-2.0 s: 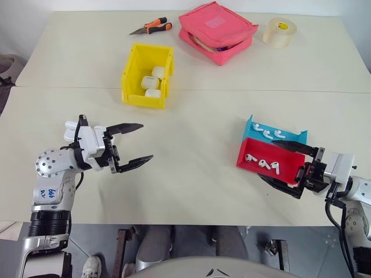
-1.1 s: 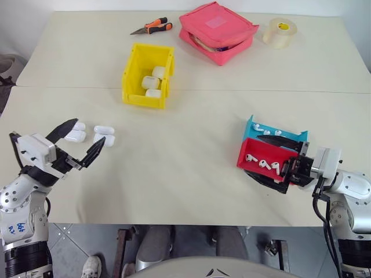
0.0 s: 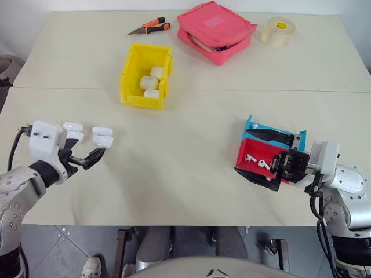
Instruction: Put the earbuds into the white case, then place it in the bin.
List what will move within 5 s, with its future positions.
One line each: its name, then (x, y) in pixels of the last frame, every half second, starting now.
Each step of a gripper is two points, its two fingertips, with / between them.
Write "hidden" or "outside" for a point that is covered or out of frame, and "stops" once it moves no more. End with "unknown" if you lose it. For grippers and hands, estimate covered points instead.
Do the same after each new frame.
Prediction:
white earbud case: (103, 137) (103, 137) (103, 137) (109, 134) (130, 118) (215, 137) (227, 145) (230, 149) stops
left gripper: (78, 140)/(105, 149) (91, 141)/(117, 145) (93, 139)/(119, 144) (100, 134)/(121, 140) (122, 115)/(143, 129) (221, 123)/(226, 156) (234, 131)/(235, 165) (236, 136)/(238, 168) stops
right gripper: (245, 130)/(234, 168) (242, 133)/(230, 170) (243, 134)/(230, 170) (244, 133)/(230, 169) (249, 132)/(235, 168) (309, 145)/(284, 177) (318, 169)/(294, 193) (300, 157)/(280, 178) (290, 154)/(274, 173) (285, 157)/(275, 170) (283, 160)/(275, 170)

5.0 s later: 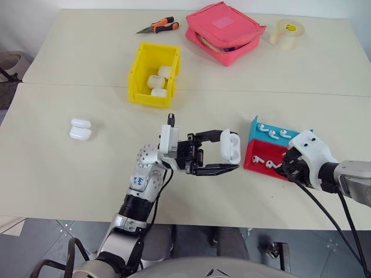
white earbud case: (230, 147) (230, 148) (229, 148) (228, 148) (228, 148) (227, 147) (225, 146) (222, 142) (222, 141) (222, 141) (218, 143)
white earbud: (281, 169) (281, 171) (281, 170) (280, 170) (280, 170) (280, 164) (272, 148) (237, 129) (232, 129) (230, 131) (225, 135)
left gripper: (237, 134)/(239, 166) (236, 135)/(238, 167) (235, 135)/(236, 167) (234, 136)/(235, 167) (234, 135)/(235, 167) (233, 135)/(234, 166) (231, 135)/(231, 165) (228, 134)/(227, 161) (227, 133)/(227, 160) (227, 133)/(227, 159) (223, 135)/(223, 162)
right gripper: (283, 160)/(275, 170) (284, 166)/(278, 174) (282, 166)/(276, 173) (281, 165)/(275, 172) (280, 165)/(275, 170) (279, 159)/(275, 164) (272, 141)/(267, 149) (236, 121)/(230, 132) (232, 122)/(225, 132) (230, 123)/(223, 134) (228, 123)/(220, 137)

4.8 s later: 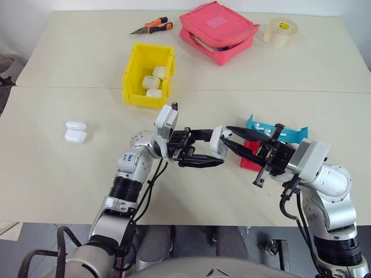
white earbud case: (219, 142) (217, 143) (216, 144) (214, 141) (212, 138) (214, 141) (217, 145) (217, 147) (218, 147) (218, 147) (214, 150)
white earbud: (226, 134) (224, 136) (222, 138) (228, 152) (236, 164) stops
white earbud: hidden hidden hidden hidden (266, 165) (267, 165) (268, 166) (270, 167) hidden (274, 168) (269, 152)
left gripper: (224, 135)/(224, 162) (222, 136)/(222, 162) (220, 136)/(220, 163) (221, 134)/(219, 161) (220, 130)/(218, 157) (221, 131)/(221, 159) (223, 134)/(223, 163) (224, 136)/(224, 165) (224, 136)/(224, 165) (224, 136)/(224, 165) (222, 139)/(220, 168)
right gripper: (226, 127)/(220, 137) (230, 117)/(219, 137) (234, 108)/(217, 137) (243, 106)/(222, 142) (278, 136)/(258, 164) (291, 156)/(270, 173) (283, 156)/(261, 166) (278, 156)/(260, 161) (275, 160)/(264, 164) (273, 163)/(267, 166) (270, 147)/(264, 153)

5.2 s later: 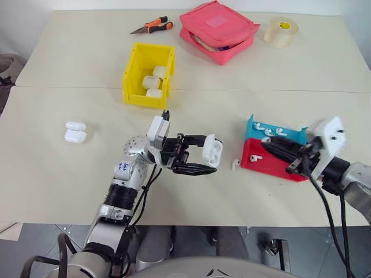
white earbud case: (212, 151) (211, 142) (211, 139) (210, 138) (209, 137) (216, 138) (220, 137) (221, 137) (220, 137) (215, 134) (215, 138)
white earbud: (266, 141) (237, 121) (225, 121) (221, 124) (217, 127) (224, 128) (230, 131) (231, 132) (232, 133) (227, 128) (223, 131)
left gripper: (220, 141)/(217, 170) (219, 135)/(216, 161) (218, 133)/(215, 159) (217, 132)/(214, 157) (216, 132)/(213, 156) (222, 131)/(220, 159) (226, 130)/(224, 158) (227, 130)/(225, 158) (225, 129)/(223, 157) (221, 127)/(219, 155) (221, 129)/(219, 158)
right gripper: (268, 137)/(261, 144) (237, 115)/(230, 124) (224, 114)/(218, 124) (221, 117)/(214, 127) (218, 120)/(212, 130) (224, 120)/(218, 131) (230, 124)/(223, 135) (231, 125)/(224, 136) (232, 127)/(226, 138) (227, 120)/(220, 131) (223, 123)/(217, 136)

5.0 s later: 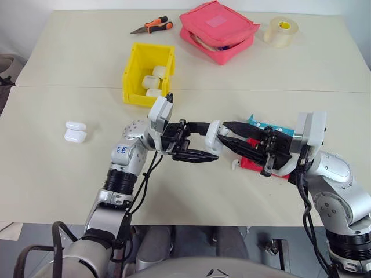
white earbud case: (215, 138) (216, 137) (216, 137) (223, 139) stops
white earbud: (281, 133) (281, 133) (281, 133) (282, 132) (281, 131) (280, 134) (282, 134) (284, 135) (286, 136) (288, 137) (289, 138)
left gripper: (221, 129)/(219, 158) (222, 128)/(221, 156) (223, 127)/(223, 154) (228, 129)/(228, 157) stops
right gripper: (223, 123)/(217, 136) (269, 127)/(257, 146) (315, 131)/(297, 156) (292, 117)/(277, 140) (282, 116)/(272, 140) (281, 120)/(271, 143) (282, 120)/(273, 142) (283, 121)/(274, 143) (283, 122)/(276, 143) (283, 126)/(278, 144) (285, 132)/(281, 144)

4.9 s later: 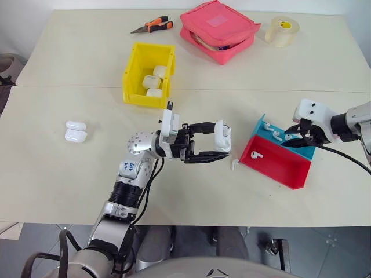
white earbud case: (223, 137) (223, 137) (223, 137) (222, 138) (223, 139) (228, 136) (229, 129) (228, 127) (229, 126) (228, 126) (224, 127)
white earbud: (227, 131) (227, 131) (227, 131) (227, 132) (227, 133) (232, 130) (233, 123) (233, 121) (233, 120) (232, 120) (228, 122)
white earbud: (289, 138) (289, 138) (289, 138) (287, 136) (283, 127) (261, 117) (236, 128) (236, 128) (237, 123) (235, 141) (237, 192)
left gripper: (228, 127)/(229, 154) (228, 127)/(229, 154) (228, 127)/(229, 154) (228, 128)/(229, 155) (229, 129)/(229, 157) (233, 125)/(233, 154) (234, 120)/(235, 147) (233, 118)/(235, 145) (234, 118)/(235, 144) (233, 118)/(234, 145) (230, 118)/(231, 145)
right gripper: (285, 133)/(281, 144) (288, 131)/(285, 143) (289, 133)/(286, 142) (288, 132)/(285, 140) (284, 123)/(279, 132) (261, 113)/(254, 121) (238, 127)/(231, 134) (238, 127)/(231, 133) (238, 124)/(231, 131) (233, 124)/(229, 131) (257, 127)/(254, 134)

